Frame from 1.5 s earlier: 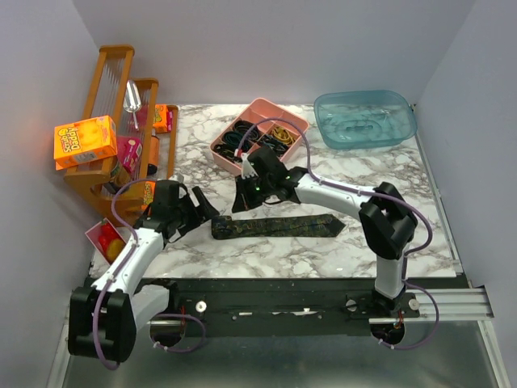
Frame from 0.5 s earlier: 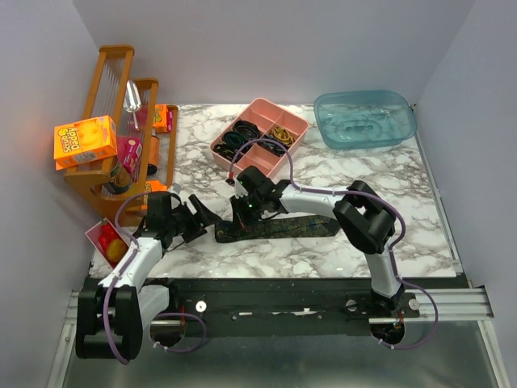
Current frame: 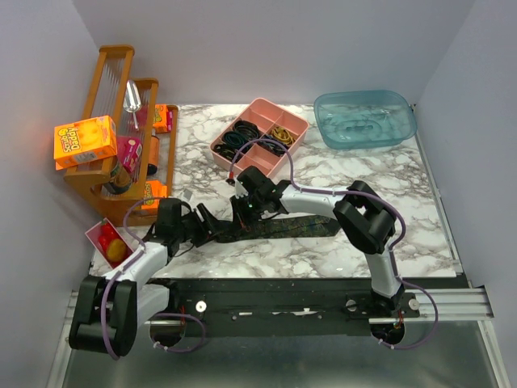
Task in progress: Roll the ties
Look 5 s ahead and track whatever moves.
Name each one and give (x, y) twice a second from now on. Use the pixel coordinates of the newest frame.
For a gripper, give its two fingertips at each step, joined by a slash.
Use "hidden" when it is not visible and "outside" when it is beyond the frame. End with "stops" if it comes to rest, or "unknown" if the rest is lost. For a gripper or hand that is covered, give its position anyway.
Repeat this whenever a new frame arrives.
dark patterned tie: (278, 227) (278, 226) (279, 226) (278, 225) (277, 225) (275, 225) (267, 226) (263, 226) (267, 229) (270, 230) (272, 230)
robot's left gripper: (217, 234)/(228, 227) (226, 231)/(229, 230) (225, 228)/(229, 227) (224, 223)/(228, 222) (224, 224)/(229, 224) (222, 223)/(227, 223) (214, 221)/(219, 221) (211, 224)/(216, 224) (219, 225)/(223, 227) (220, 225)/(233, 229) (222, 226)/(238, 231)
robot's right gripper: (233, 231)/(233, 231) (234, 229)/(234, 229) (234, 228)/(234, 228) (233, 226)/(233, 226) (233, 227)/(233, 227) (235, 226)/(235, 226) (241, 221)/(241, 221) (257, 215)/(257, 215) (260, 215)/(260, 215) stops

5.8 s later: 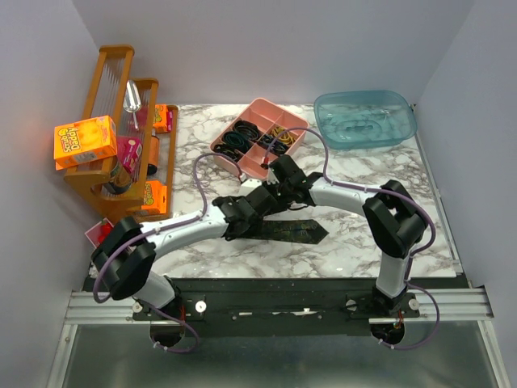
robot's left gripper: (235, 225)/(253, 228) (212, 220)/(232, 215) (214, 226)/(231, 219) (221, 229)/(236, 223) (221, 230)/(236, 224) (220, 228)/(235, 222) (220, 230)/(235, 224) (220, 229)/(235, 223) stops
robot's right gripper: (262, 214)/(262, 214) (239, 211)/(239, 211) (238, 219)/(238, 219) (242, 226)/(242, 226) (248, 217)/(248, 217) (294, 219)/(312, 219) (308, 218)/(324, 219) (310, 220)/(318, 221) (313, 217)/(313, 217) (313, 220)/(313, 220) (312, 231)/(327, 232)

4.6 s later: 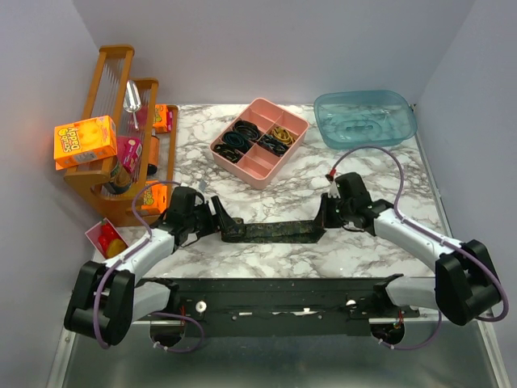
robot's left gripper: (218, 228)/(235, 222) (217, 225)/(234, 220) (217, 224)/(234, 219) (217, 229)/(233, 223) (219, 232)/(235, 225) (221, 232)/(235, 226) (225, 234)/(236, 229) (231, 232)/(234, 230) (229, 232)/(232, 231) (225, 231)/(229, 230) (224, 230)/(228, 229)
robot's right gripper: (314, 223)/(314, 223) (312, 226)/(328, 226) (291, 217)/(303, 214) (247, 215)/(247, 215) (237, 223)/(237, 223) (240, 231)/(240, 231) (240, 231)/(240, 231) (240, 231)/(240, 231) (245, 232)/(245, 232) (247, 234)/(247, 234) (241, 234)/(241, 234)

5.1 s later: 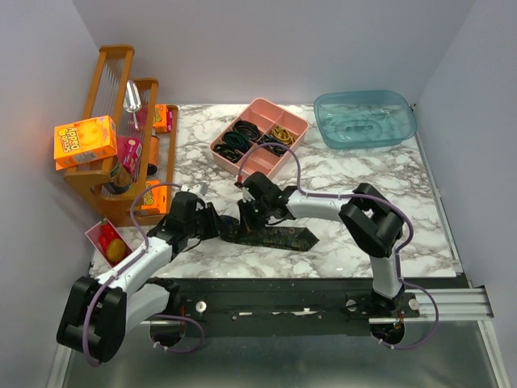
dark patterned tie: (267, 235) (264, 233) (262, 231) (258, 232) (254, 233) (258, 238) (261, 241) stops
robot's left gripper: (225, 229)/(229, 228) (223, 224)/(228, 224) (222, 222)/(227, 222) (217, 225)/(223, 226) (215, 227)/(221, 228) (225, 231)/(230, 233) (227, 233)/(245, 241) (230, 221)/(256, 227) (205, 226)/(228, 219) (209, 232)/(229, 224) (216, 236)/(234, 228)
robot's right gripper: (240, 234)/(240, 234) (235, 230)/(235, 230) (232, 228)/(232, 228) (246, 215)/(246, 215) (273, 206)/(273, 206) (279, 205)/(279, 205) (281, 205)/(281, 205) (276, 207)/(276, 207) (242, 215)/(242, 215) (236, 228)/(236, 228) (242, 239)/(242, 239)

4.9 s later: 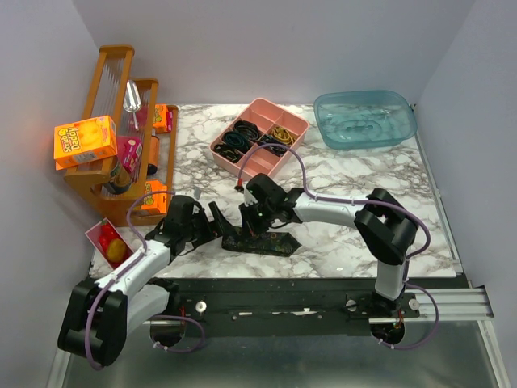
dark patterned tie: (260, 242) (258, 242) (258, 242) (256, 238) (247, 228) (241, 227) (239, 228) (239, 229) (236, 231) (236, 237) (237, 239)
robot's left gripper: (214, 236)/(233, 228) (223, 238)/(237, 232) (230, 238)/(235, 235) (227, 234)/(233, 231) (217, 222)/(224, 220) (210, 224)/(218, 221) (211, 221)/(219, 220) (210, 222)/(219, 222) (209, 224)/(218, 225) (211, 228)/(220, 230) (214, 231)/(234, 239)
robot's right gripper: (242, 238)/(242, 238) (242, 239)/(242, 239) (242, 239)/(242, 239) (240, 235)/(240, 235) (236, 224)/(236, 224) (234, 227)/(234, 227) (230, 228)/(230, 228) (230, 227)/(230, 227) (255, 209)/(255, 209) (267, 208)/(267, 208) (268, 207)/(268, 207)

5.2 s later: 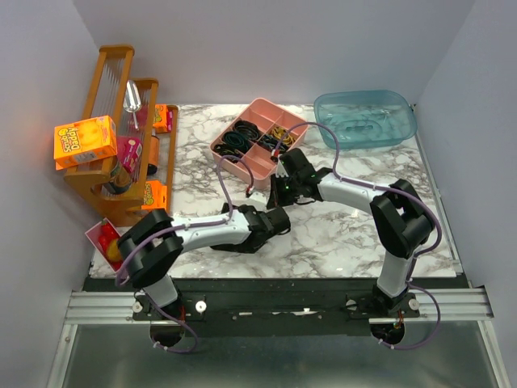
dark patterned tie: (238, 239) (237, 238) (237, 238) (237, 238) (230, 241) (231, 241) (228, 228) (227, 227) (226, 227) (224, 226) (218, 226)
robot's left gripper: (217, 230)/(241, 237) (207, 219)/(235, 218) (198, 229)/(219, 219) (202, 233)/(222, 222) (208, 237)/(225, 227) (217, 236)/(224, 231) (213, 225)/(219, 219) (212, 225)/(219, 219) (208, 223)/(217, 220) (208, 221)/(218, 219) (202, 221)/(213, 218)
robot's right gripper: (268, 207)/(268, 207) (253, 207)/(253, 207) (228, 223)/(228, 223) (227, 232)/(227, 232) (232, 239)/(232, 239) (232, 239)/(232, 239) (238, 231)/(238, 231) (231, 231)/(231, 231) (227, 228)/(227, 228) (230, 227)/(230, 227) (245, 212)/(245, 212)

